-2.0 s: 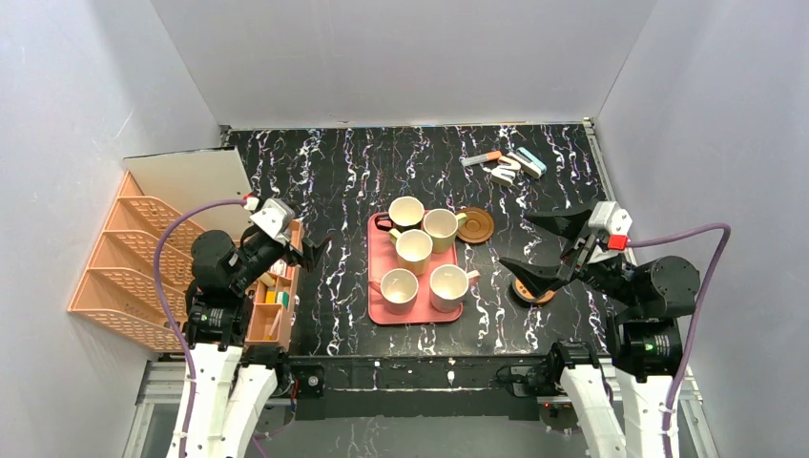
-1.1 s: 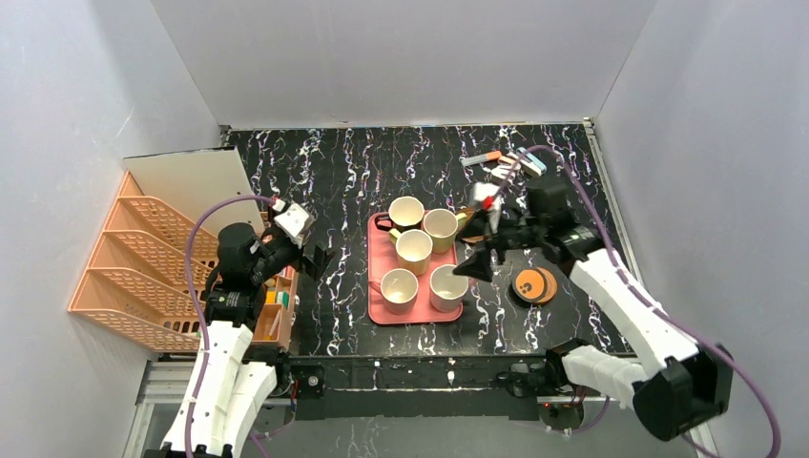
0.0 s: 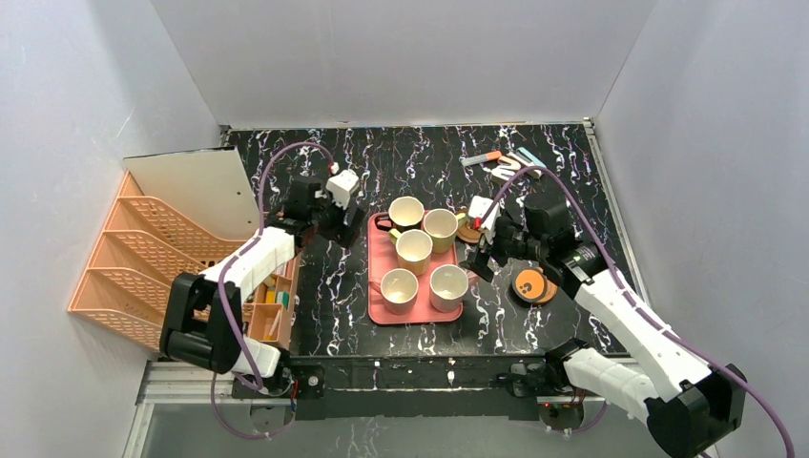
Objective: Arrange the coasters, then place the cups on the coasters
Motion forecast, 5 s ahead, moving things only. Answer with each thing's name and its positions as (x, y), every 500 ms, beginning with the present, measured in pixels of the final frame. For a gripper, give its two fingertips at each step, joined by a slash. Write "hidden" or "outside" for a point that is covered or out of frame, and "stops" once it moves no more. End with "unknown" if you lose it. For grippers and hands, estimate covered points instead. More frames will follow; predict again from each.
pink tray: (415, 268) (415, 268) (415, 268) (413, 267) (399, 256) (385, 246) stops
black cup: (406, 214) (406, 214) (406, 214) (403, 211) (389, 201) (375, 191) stops
green cup: (440, 229) (440, 229) (440, 229) (439, 228) (424, 218) (409, 208) stops
pale yellow cup: (413, 251) (413, 251) (413, 251) (411, 249) (397, 238) (382, 227) stops
salmon pink cup: (398, 290) (398, 290) (398, 290) (397, 289) (383, 277) (367, 265) stops
pale pink cup: (449, 287) (449, 287) (449, 287) (446, 286) (432, 274) (417, 261) stops
robot's left gripper: (331, 216)/(360, 234) (346, 227)/(373, 246) (348, 223)/(371, 239) (350, 212)/(368, 221) (333, 200)/(350, 205) (315, 194)/(340, 199) (299, 151)/(335, 173) (334, 266)/(341, 310) (351, 294)/(347, 333) (366, 313)/(361, 352) (371, 315)/(368, 353)

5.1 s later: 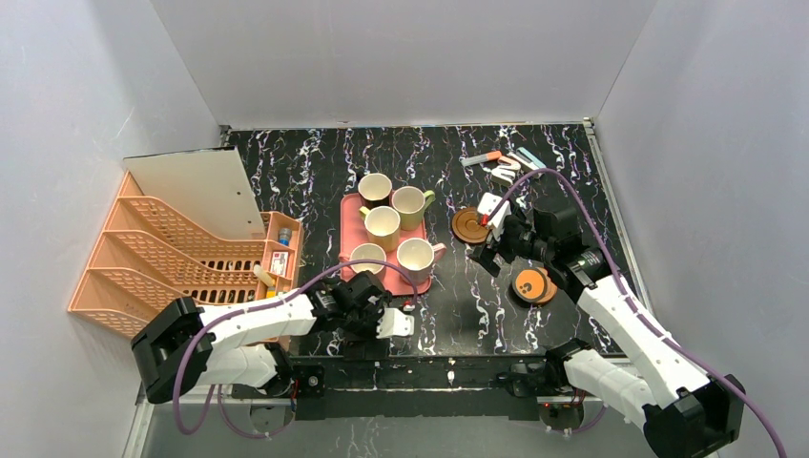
pink tray: (384, 245) (384, 245) (384, 245) (384, 245) (385, 242) (385, 240) (382, 236) (378, 226) (377, 211) (378, 194) (379, 188)
black cup: (374, 191) (374, 191) (374, 191) (374, 191) (375, 187) (375, 185) (375, 183) (376, 173) (380, 157) (386, 142) (389, 137)
green cup: (408, 207) (408, 207) (408, 207) (408, 207) (408, 204) (408, 202) (408, 199) (408, 190) (410, 175) (412, 162) (413, 158)
pale yellow cup: (382, 226) (382, 226) (382, 226) (382, 226) (382, 222) (382, 217) (380, 212) (379, 202) (379, 185) (382, 168) (383, 162)
salmon pink cup: (367, 264) (367, 264) (368, 263) (368, 263) (368, 256) (364, 245) (357, 237) (355, 224) (355, 204) (355, 186) (355, 178)
pale pink cup: (416, 261) (416, 261) (416, 261) (416, 261) (415, 257) (414, 255) (410, 252) (404, 242) (400, 224) (395, 203) (391, 194)
robot's left gripper: (371, 315)/(368, 353) (372, 315)/(369, 353) (383, 297)/(382, 335) (382, 307)/(379, 344) (386, 289)/(390, 327) (379, 257)/(392, 291) (379, 269)/(386, 288) (371, 265)/(377, 278) (362, 244)/(368, 256) (346, 223)/(354, 233) (329, 217)/(340, 226)

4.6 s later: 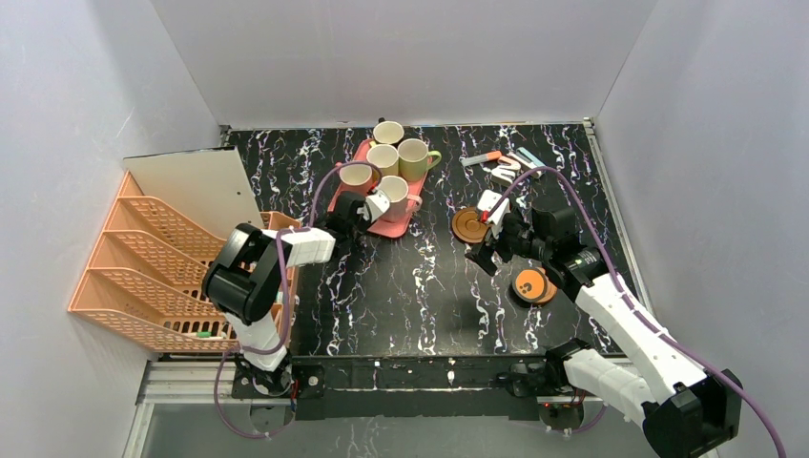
pink tray: (378, 190) (379, 187) (379, 187) (379, 187) (379, 187) (378, 185) (380, 177) (383, 169) stops
black cup: (388, 138) (389, 137) (389, 137) (389, 137) (389, 137) (389, 136) (391, 129) (394, 121) stops
green cup: (413, 158) (413, 158) (413, 158) (413, 158) (413, 158) (413, 157) (415, 150) (417, 142) stops
pale yellow cup: (383, 163) (383, 162) (383, 162) (383, 162) (383, 162) (383, 160) (384, 153) (386, 145) stops
salmon pink cup: (355, 181) (355, 177) (355, 177) (355, 177) (355, 177) (354, 176) (355, 167) (358, 158) stops
pale pink cup: (393, 197) (391, 192) (391, 192) (391, 192) (391, 192) (390, 190) (390, 182) (392, 172) stops
robot's left gripper: (339, 217)/(348, 226) (325, 221)/(340, 234) (339, 230)/(360, 253) (381, 265)/(390, 295) (400, 261)/(409, 293) (393, 237)/(409, 265) (367, 219)/(390, 240) (347, 195)/(376, 211) (331, 205)/(362, 219) (367, 211)/(393, 232) (387, 208)/(408, 229)

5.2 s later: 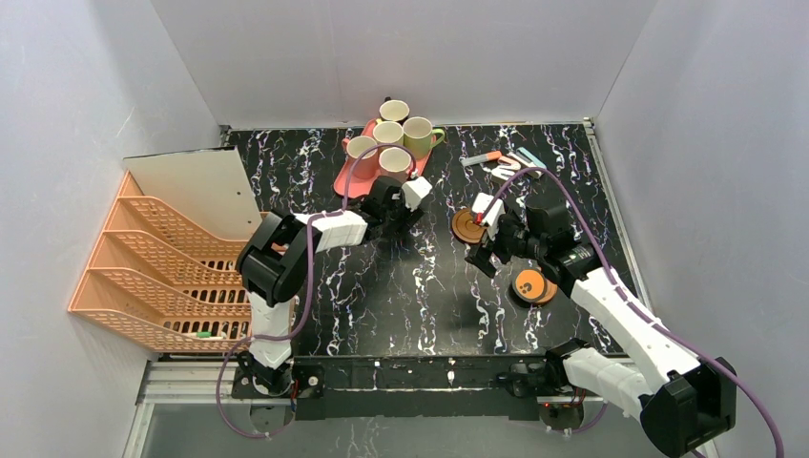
pink tray: (384, 164) (384, 164) (384, 164) (377, 169) (366, 176) (360, 176) (354, 177) stops
black cup: (394, 118) (394, 118) (394, 118) (391, 123) (383, 131) stops
green cup: (418, 138) (418, 138) (418, 138) (412, 145) (400, 158) (395, 159) (388, 161) stops
pale yellow cup: (388, 140) (388, 140) (388, 140) (381, 146) (368, 154) (362, 154) stops
salmon pink cup: (362, 156) (362, 156) (362, 156) (353, 158) (337, 163) (331, 160) (326, 153) stops
pale pink cup: (394, 167) (394, 167) (394, 167) (383, 174) (362, 183) (352, 182) (340, 178) stops
robot's left gripper: (393, 209)/(407, 224) (395, 205)/(407, 218) (401, 206)/(404, 209) (383, 214)/(384, 215) (359, 225)/(361, 227) (347, 221)/(349, 223) (316, 207)/(334, 219) (312, 223)/(340, 244) (315, 220)/(348, 245) (314, 241)/(346, 264) (318, 252)/(347, 280)
robot's right gripper: (465, 257)/(481, 224) (464, 258)/(480, 225) (464, 259)/(479, 225) (464, 259)/(479, 225) (464, 259)/(479, 225) (464, 259)/(479, 225) (464, 258)/(480, 224) (466, 243)/(487, 213) (464, 181)/(494, 162) (476, 200)/(506, 183) (474, 219)/(500, 200)

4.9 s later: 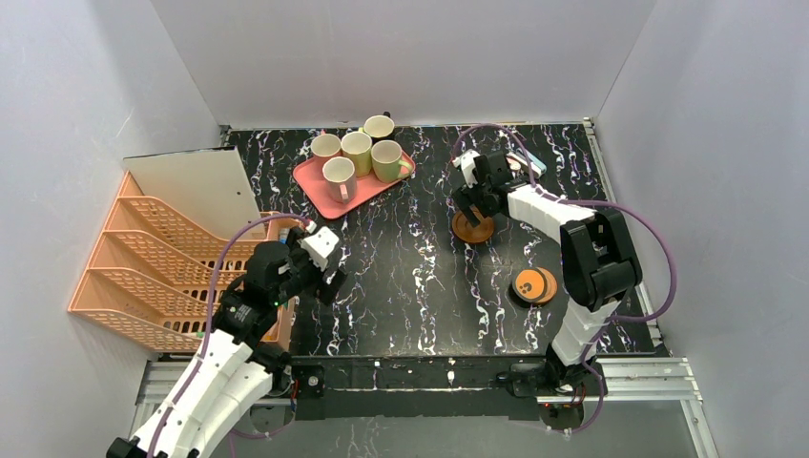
brown wooden coaster: (473, 225) (473, 225) (458, 239) (431, 259) (408, 275) stops
robot's right gripper: (474, 217)/(500, 198) (471, 226)/(495, 207) (452, 240)/(473, 218) (425, 259)/(441, 233) (402, 277)/(414, 248) (428, 232)/(445, 200) (504, 264)/(528, 238) (504, 278)/(525, 252) (506, 288)/(526, 262) (507, 294)/(527, 267) (510, 296)/(530, 269)

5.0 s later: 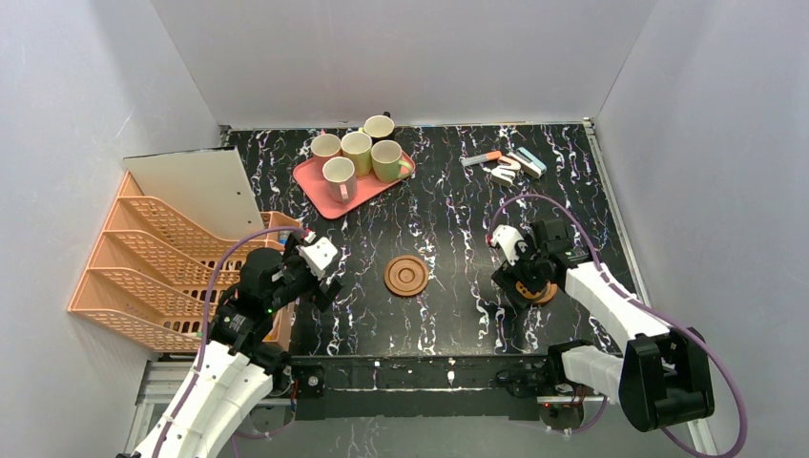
robot's right gripper: (510, 297)/(531, 271) (511, 294)/(530, 269) (499, 293)/(515, 266) (496, 246)/(518, 220) (526, 299)/(546, 271) (516, 293)/(536, 269) (499, 266)/(520, 246) (495, 268)/(515, 246) (499, 280)/(518, 258) stops

